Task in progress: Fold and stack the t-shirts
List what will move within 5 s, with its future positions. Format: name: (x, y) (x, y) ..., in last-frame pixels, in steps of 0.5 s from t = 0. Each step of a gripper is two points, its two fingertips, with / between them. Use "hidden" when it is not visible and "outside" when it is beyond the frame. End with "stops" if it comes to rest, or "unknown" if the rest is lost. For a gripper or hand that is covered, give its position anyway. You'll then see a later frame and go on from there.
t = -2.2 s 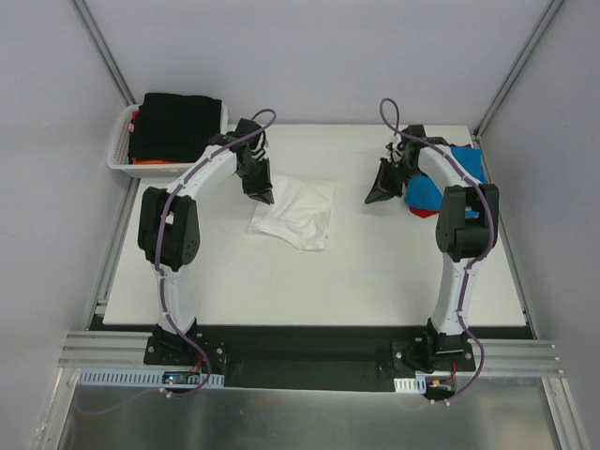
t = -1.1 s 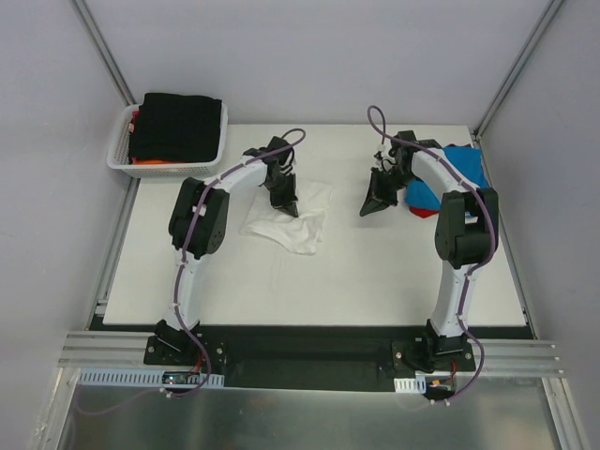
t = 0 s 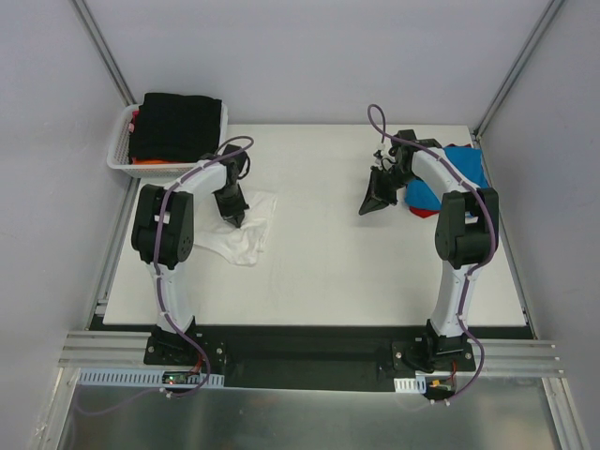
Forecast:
white folded t-shirt: (234, 225) (227, 223) (222, 220) stops
blue folded t-shirt: (447, 180) (447, 180) (447, 180) (447, 180) (447, 180) (447, 180) (446, 182) (415, 196) (382, 213) (364, 223) (363, 225)
red folded t-shirt: (439, 180) (439, 180) (439, 180) (439, 180) (439, 180) (439, 180) (438, 181) (411, 193) (380, 210) (362, 221) (361, 222)
robot's left gripper: (235, 226)/(236, 226) (224, 228)/(224, 228) (222, 209)/(222, 208) (247, 190)/(248, 190) (288, 200)/(289, 199) (275, 212)/(276, 212) (268, 214)/(269, 214) (277, 204)/(278, 204) (276, 208)/(277, 208) (274, 215)/(275, 215) (209, 204)/(242, 191)
robot's right gripper: (361, 213)/(361, 213) (361, 213)/(361, 213) (363, 212)/(363, 212) (363, 212)/(363, 212) (424, 187)/(424, 187) (437, 182)/(437, 182) (436, 184)/(436, 184) (395, 199)/(395, 199) (364, 214)/(364, 214) (345, 228)/(345, 228) (322, 204)/(337, 207)

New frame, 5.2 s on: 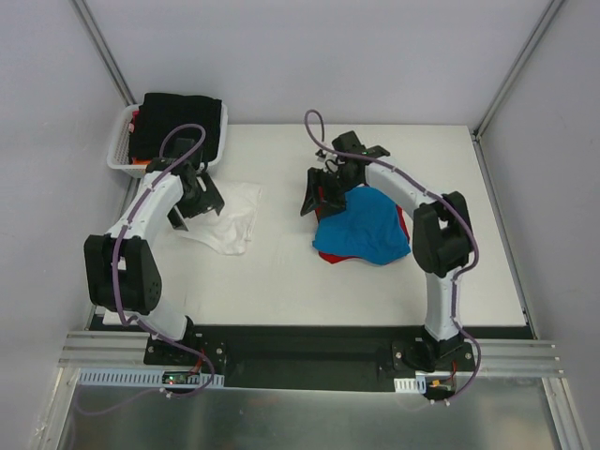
white folded t-shirt: (222, 216) (222, 216) (222, 216) (222, 216) (226, 216) (249, 227) (246, 231) (240, 233) stops
robot's left gripper: (189, 227)/(218, 212) (179, 237)/(207, 222) (211, 207)/(212, 206) (209, 212)/(210, 212) (220, 215)/(221, 215) (252, 230)/(253, 230) (249, 235)/(250, 235) (219, 212)/(251, 203) (199, 245)/(226, 232) (202, 236)/(228, 226) (196, 225)/(224, 214)
robot's right gripper: (302, 214)/(318, 217) (267, 231)/(282, 235) (272, 231)/(278, 232) (285, 229)/(290, 229) (294, 235)/(300, 235) (298, 235)/(303, 235) (295, 236)/(303, 236) (287, 220)/(303, 222) (283, 217)/(298, 221) (281, 217)/(295, 222) (278, 223)/(291, 228)

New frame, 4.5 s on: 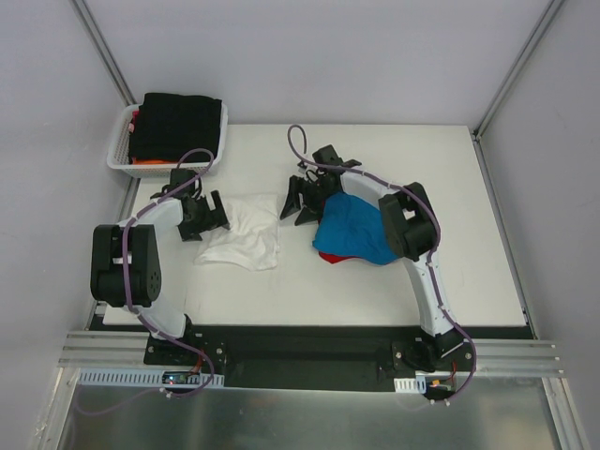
white folded t-shirt: (240, 232) (240, 232) (240, 232) (240, 232) (240, 232) (244, 232) (248, 232) (252, 230) (263, 225) (276, 220) (300, 220)
robot's left gripper: (202, 236)/(228, 226) (195, 224)/(223, 214) (186, 235)/(212, 223) (204, 229)/(223, 216) (212, 230)/(229, 215) (215, 231)/(231, 215) (230, 229)/(231, 228) (233, 226)/(234, 225) (249, 213)/(250, 212) (257, 211)/(259, 210) (278, 204)/(280, 203)
robot's right gripper: (282, 218)/(295, 223) (277, 224)/(291, 228) (278, 226)/(291, 230) (275, 216)/(288, 218) (279, 227)/(291, 230) (274, 225)/(287, 230) (270, 227)/(276, 229) (272, 231)/(273, 231) (278, 221)/(278, 222) (295, 213)/(296, 213) (319, 209)/(319, 209)

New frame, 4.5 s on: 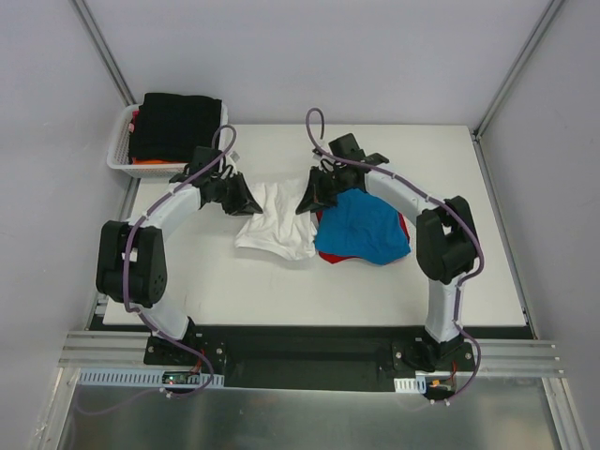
white folded t-shirt: (277, 219) (302, 220) (327, 220) (350, 221) (364, 225) (369, 224) (368, 222) (367, 219) (367, 216) stops
robot's left gripper: (260, 210)/(262, 209) (283, 204)/(285, 203) (305, 210)/(306, 210) (324, 211)/(326, 211) (341, 219)/(342, 218) (344, 216)/(345, 216) (342, 213)/(344, 212) (340, 212)/(342, 212) (340, 208)/(342, 207) (338, 202)/(340, 202) (335, 209)/(337, 209)
robot's right gripper: (299, 212)/(299, 212) (324, 209)/(324, 209) (345, 211)/(346, 211) (373, 213)/(373, 213) (390, 218)/(391, 219) (395, 219)/(396, 220) (394, 212)/(395, 212) (393, 213)/(393, 213) (393, 211)/(393, 211) (390, 206)/(390, 206) (387, 206)/(388, 207)

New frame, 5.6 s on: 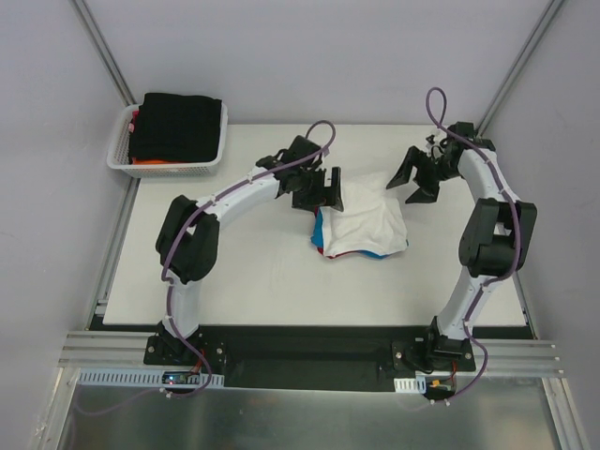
white folded t-shirt: (363, 216) (363, 216) (363, 216) (363, 216) (362, 217) (368, 214) (397, 207) (424, 205) (445, 213) (462, 230) (476, 247)
blue folded t-shirt: (361, 220) (361, 220) (361, 220) (361, 220) (360, 220) (366, 218) (394, 212) (421, 210) (441, 217) (457, 234) (470, 252)
red folded t-shirt: (357, 217) (357, 217) (357, 217) (357, 217) (357, 217) (364, 214) (393, 207) (420, 204) (440, 212) (454, 228) (468, 245)
robot's left gripper: (317, 210)/(343, 208) (330, 197)/(331, 197) (264, 203)/(265, 203) (260, 203)/(261, 202) (257, 214)/(258, 214) (258, 218)/(259, 218) (258, 216)/(259, 216) (260, 214)/(261, 214) (261, 214)/(262, 214) stops
robot's right gripper: (388, 188)/(406, 201) (375, 199)/(375, 199) (345, 221)/(348, 221) (332, 211)/(332, 211) (323, 221)/(323, 221) (330, 217)/(330, 217) (367, 207)/(367, 207) (393, 203)/(393, 203) (420, 211)/(420, 211) (432, 228)/(432, 228) (440, 248)/(440, 248)

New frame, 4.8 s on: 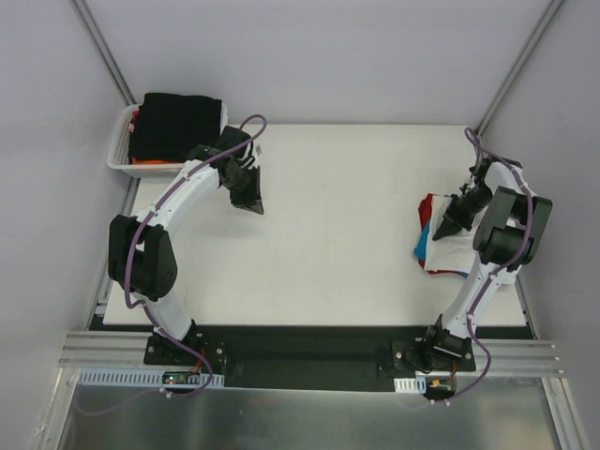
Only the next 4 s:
white folded t-shirt: (471, 239) (484, 258) (491, 266) stops
blue folded t-shirt: (465, 244) (475, 262) (483, 271) stops
red folded t-shirt: (462, 237) (474, 255) (480, 262) stops
robot's left gripper: (263, 211)/(264, 211) (263, 211)/(264, 211) (265, 212)/(266, 212) (265, 213)/(266, 213) (265, 213)/(266, 213) (249, 208)/(279, 204) (239, 191)/(271, 189) (199, 185)/(236, 183) (196, 177)/(234, 171)
robot's right gripper: (436, 239)/(436, 239) (448, 255)/(448, 255) (457, 266)/(457, 266) (455, 270)/(455, 270) (455, 263)/(459, 267) (401, 200)/(424, 217) (319, 207)/(344, 215) (301, 235)/(330, 229) (319, 232)/(348, 218)

